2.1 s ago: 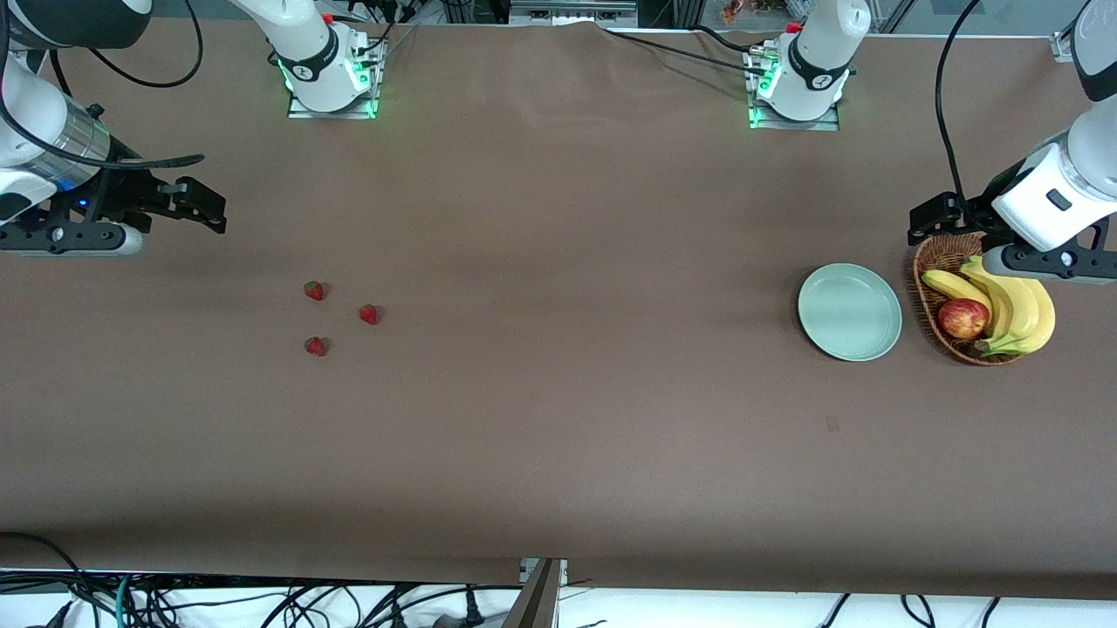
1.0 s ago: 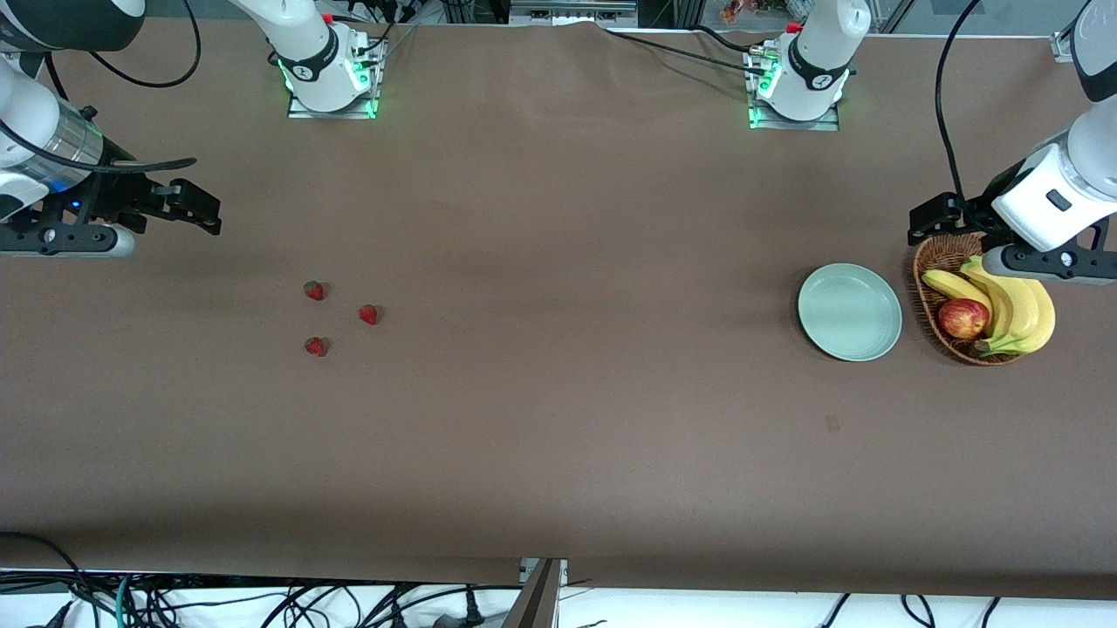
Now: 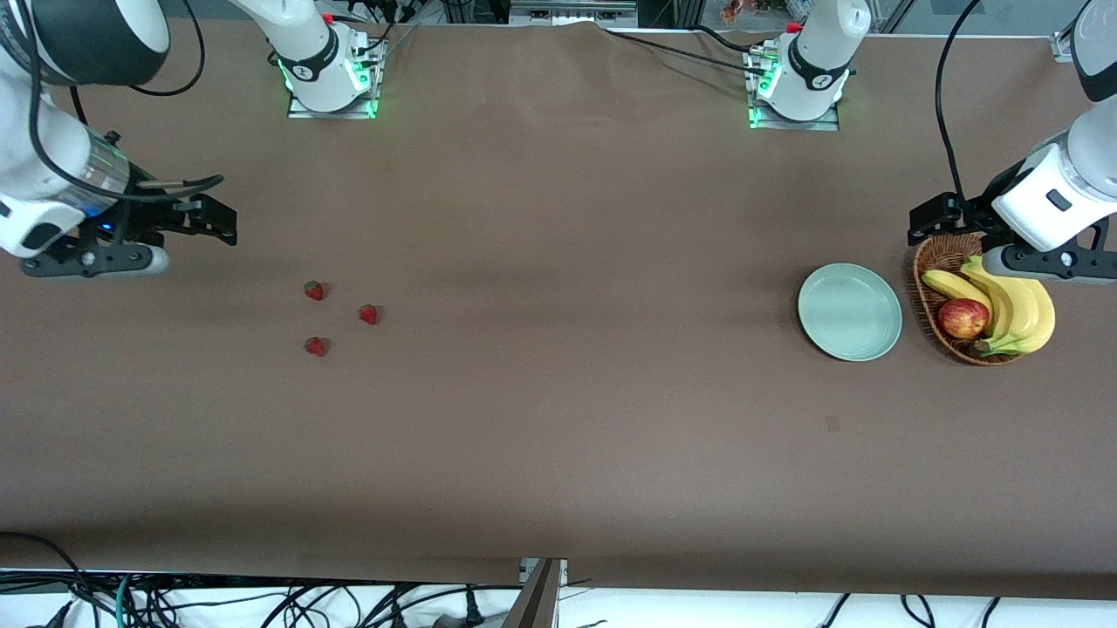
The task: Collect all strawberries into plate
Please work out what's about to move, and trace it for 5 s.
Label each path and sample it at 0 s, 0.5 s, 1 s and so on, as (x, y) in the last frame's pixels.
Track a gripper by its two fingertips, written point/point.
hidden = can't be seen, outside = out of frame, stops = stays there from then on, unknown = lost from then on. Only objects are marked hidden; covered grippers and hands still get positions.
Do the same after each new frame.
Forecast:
red strawberry: (368, 314) (368, 314) (368, 314) (370, 315) (373, 316) (395, 318) (498, 321) (619, 305) (643, 312) stops
robot's left gripper: (911, 239)/(979, 245) (912, 239)/(979, 245) (912, 239)/(979, 245) (909, 242)/(976, 248) (908, 243)/(975, 249) (908, 243)/(975, 249) (908, 244)/(974, 249) (909, 246)/(975, 250) (903, 257)/(966, 260) (862, 272)/(920, 276) (727, 285)/(780, 280)
robot's right gripper: (165, 244)/(231, 240) (255, 300)/(309, 292) (314, 314)/(359, 312) (339, 321)/(379, 319) (358, 315)/(382, 314) (376, 317)/(390, 317) (488, 319)/(503, 323) (619, 300)/(633, 306) (608, 304)/(633, 316) (486, 334)/(519, 344) (331, 344)/(367, 343)

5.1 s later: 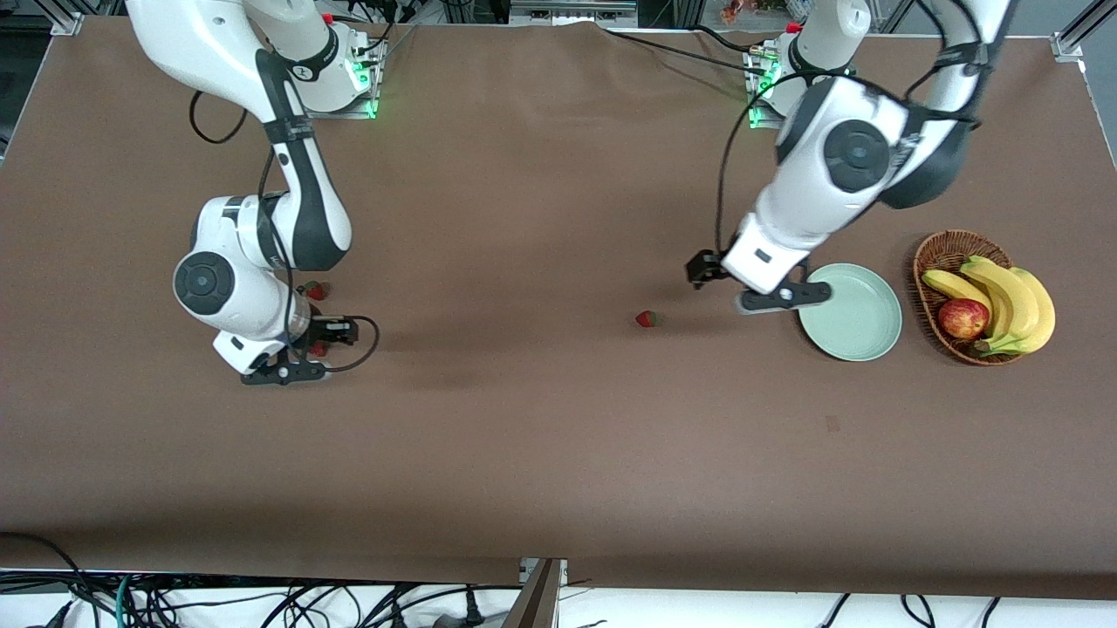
red strawberry: (316, 347) (316, 347) (316, 347) (321, 349) (357, 352) (443, 335) (534, 309) (590, 294) stops
robot's left gripper: (694, 284)/(747, 278) (632, 298)/(679, 288) (631, 315)/(675, 306) (625, 322)/(667, 312) (636, 322)/(652, 317) (670, 344)/(686, 338) (786, 350)/(804, 346) (893, 336)/(910, 337) (875, 319)/(891, 320) (869, 316)/(901, 320) (825, 320)/(875, 322)
robot's right gripper: (312, 343)/(347, 341) (300, 339)/(332, 335) (300, 350)/(330, 344) (309, 352)/(323, 349) (342, 357)/(357, 355) (432, 338)/(447, 339) (530, 307)/(544, 311) (582, 294)/(596, 300) (548, 299)/(576, 310) (442, 310)/(478, 318) (327, 316)/(367, 315)

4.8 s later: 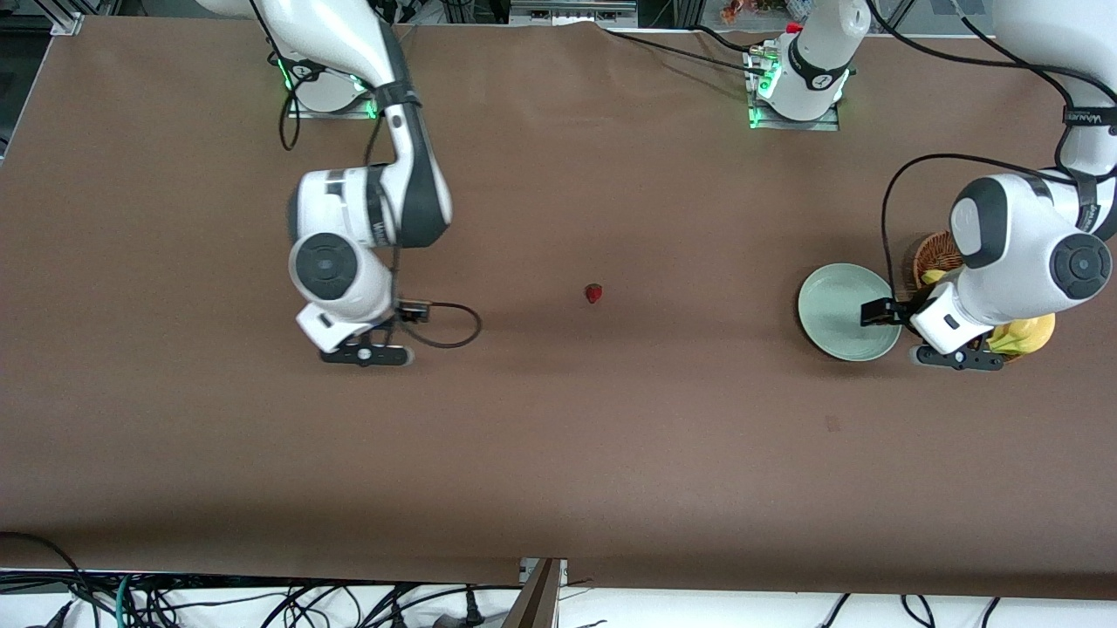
red strawberry: hidden hidden hidden hidden (314, 290) (314, 290) (352, 315) (473, 317) (574, 306) (622, 297) (633, 301)
robot's left gripper: (863, 320)/(912, 325) (740, 307)/(791, 303) (632, 287)/(681, 278) (576, 294)/(620, 285) (577, 299)/(613, 291) (590, 297)/(604, 294) (645, 324)/(660, 318) (765, 348)/(782, 344) (857, 346)/(873, 346) (844, 327)/(859, 329) (845, 323)/(889, 328)
robot's right gripper: (372, 316)/(411, 318) (294, 316)/(332, 314) (294, 302)/(329, 299) (297, 298)/(331, 295) (301, 295)/(328, 292) (308, 296)/(322, 294) (346, 318)/(362, 317) (461, 319)/(476, 322) (561, 307)/(576, 312) (598, 292)/(621, 303) (528, 302)/(572, 323)

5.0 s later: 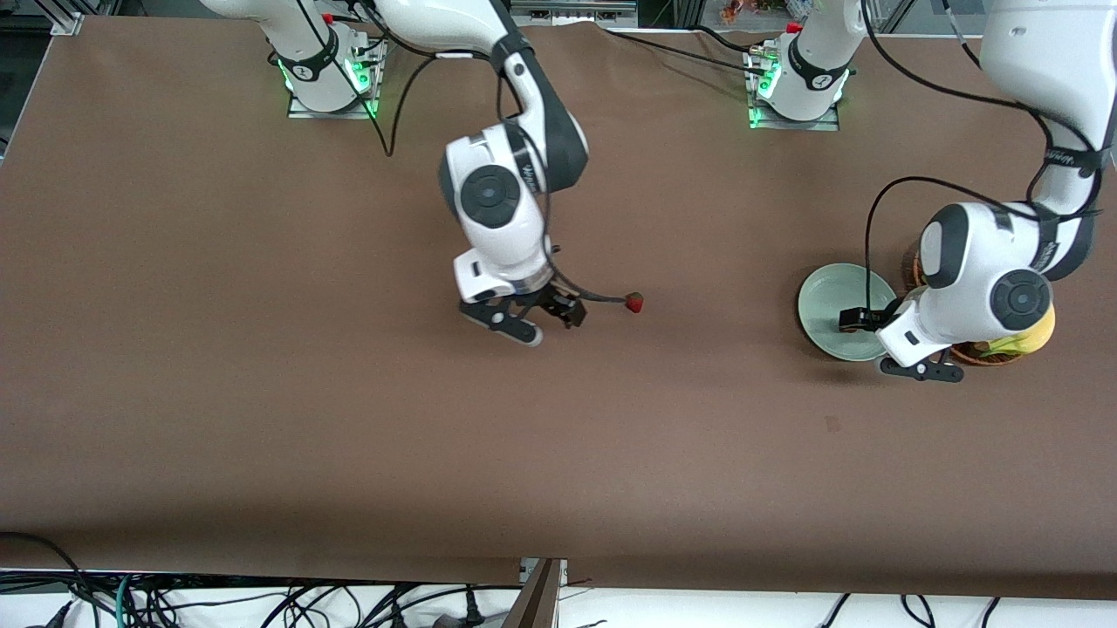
red strawberry: (634, 302) (634, 302) (634, 302) hidden hidden hidden hidden hidden (817, 347) (832, 329) (819, 317)
robot's left gripper: (846, 323)/(893, 329) (769, 319)/(820, 317) (660, 300)/(709, 291) (613, 287)/(660, 276) (612, 299)/(654, 288) (623, 299)/(644, 293) (639, 323)/(654, 317) (688, 336)/(705, 330) (828, 338)/(845, 337) (816, 319)/(831, 319) (813, 312)/(836, 314)
robot's right gripper: (522, 303)/(567, 323) (438, 305)/(489, 324) (346, 304)/(399, 320) (239, 261)/(297, 272) (165, 217)/(226, 225) (150, 217)/(216, 217) (139, 218)/(208, 217) stops

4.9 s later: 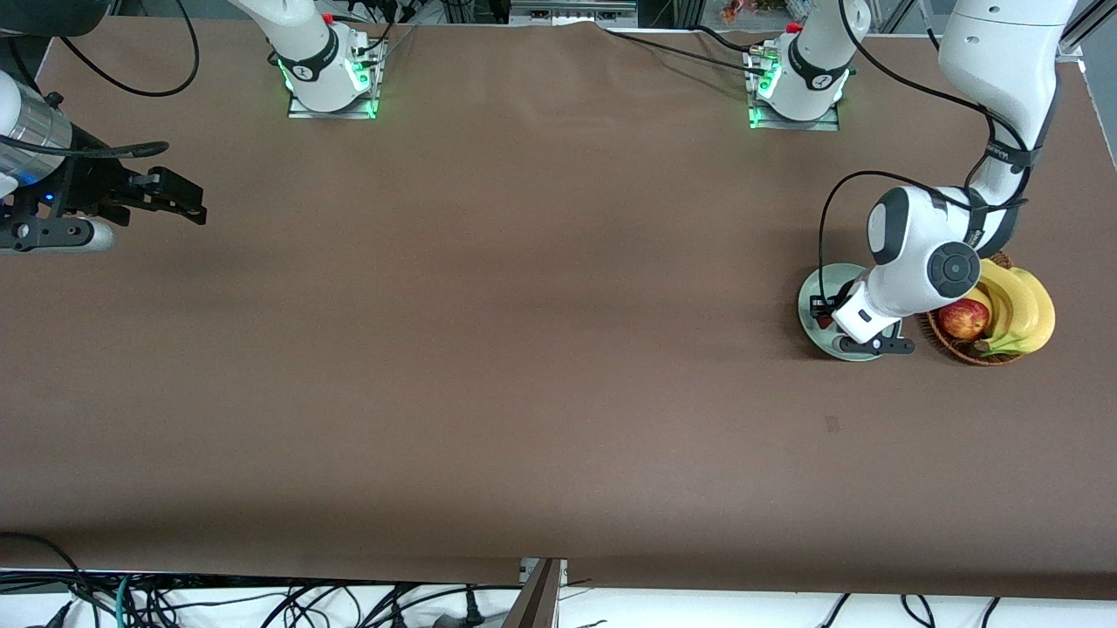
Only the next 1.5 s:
robot's left gripper: (815, 312)/(832, 313) (832, 313)/(882, 316) (885, 272)/(945, 278) (913, 250)/(980, 256)

